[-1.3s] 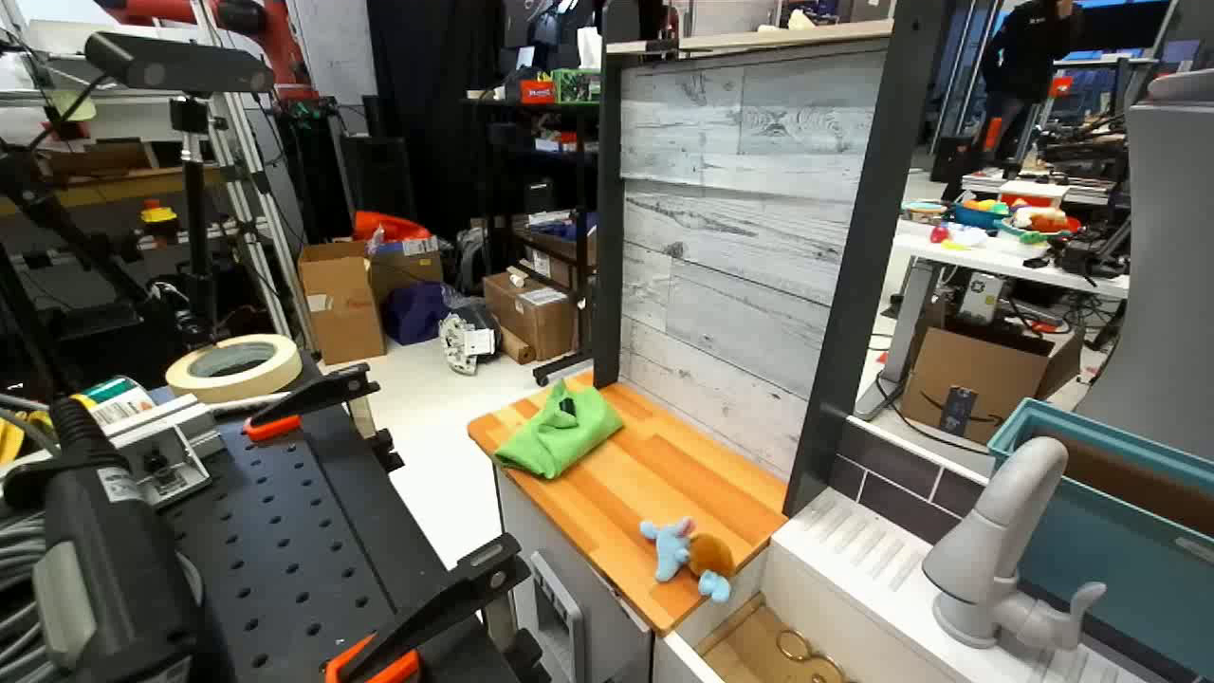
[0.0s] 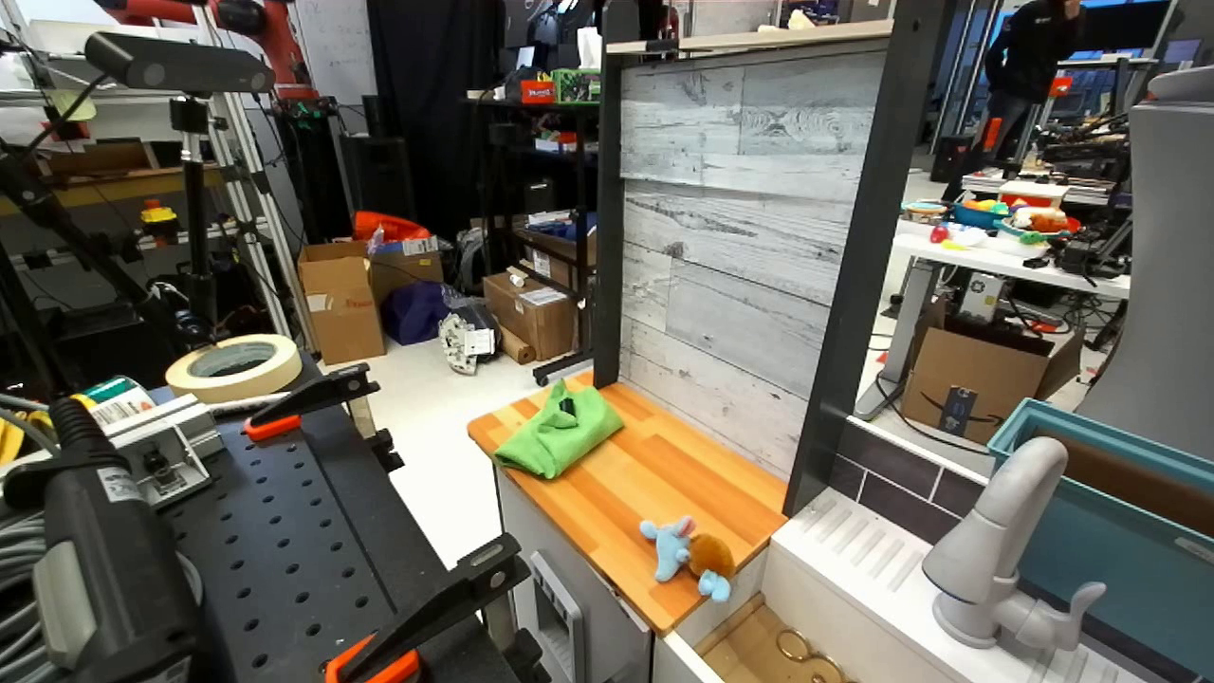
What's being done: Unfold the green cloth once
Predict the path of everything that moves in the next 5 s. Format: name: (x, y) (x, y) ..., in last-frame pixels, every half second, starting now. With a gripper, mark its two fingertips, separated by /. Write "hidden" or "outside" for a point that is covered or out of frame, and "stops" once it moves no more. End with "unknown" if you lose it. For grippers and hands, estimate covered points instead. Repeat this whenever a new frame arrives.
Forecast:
gripper: outside (438, 140)/(354, 129) (544, 289)/(478, 261) (557, 318)/(498, 288) (555, 318)/(497, 288) (568, 342)/(512, 313) (579, 398)/(531, 368) (569, 423)/(526, 394) (567, 427)/(541, 409) (560, 420)/(558, 419) (591, 409)/(589, 408)

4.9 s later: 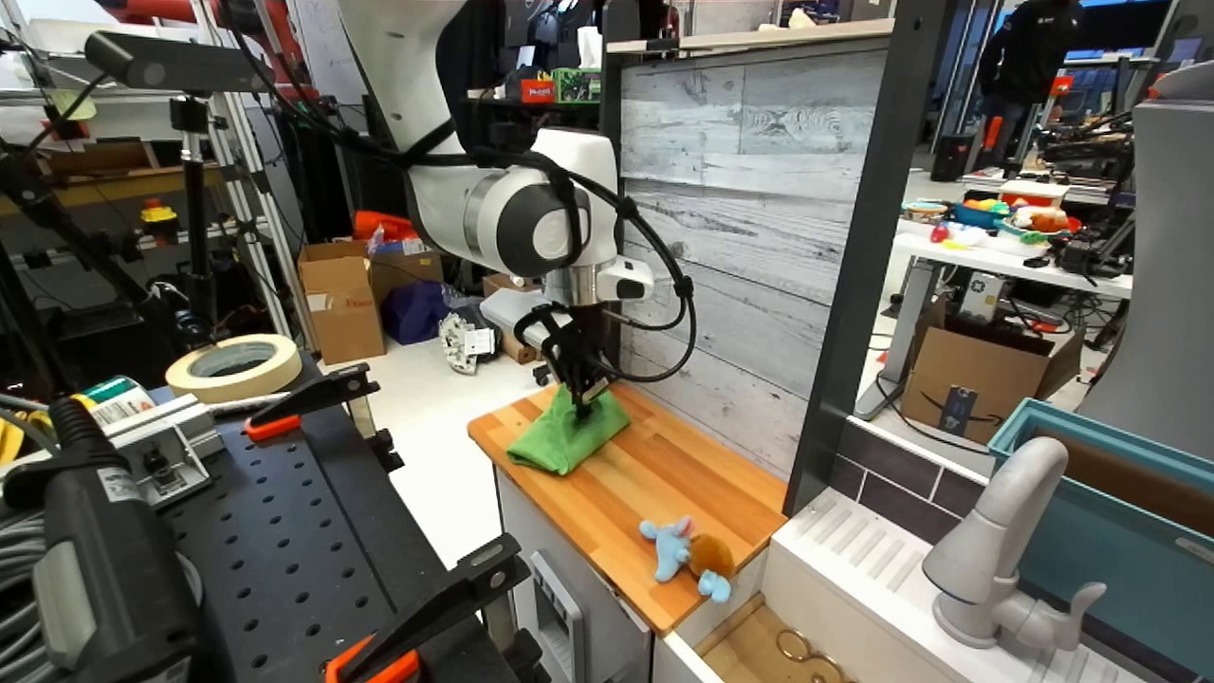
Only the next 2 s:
green cloth: (569, 431) (579, 442) (588, 453) (585, 472) (586, 472)
blue and brown plush toy: (689, 556) (689, 556) (689, 556) (693, 561) (717, 588)
gripper: (582, 414)/(580, 413) (647, 387)/(645, 386) (648, 471)/(646, 469) (635, 513)/(633, 510) (660, 535)/(633, 507)

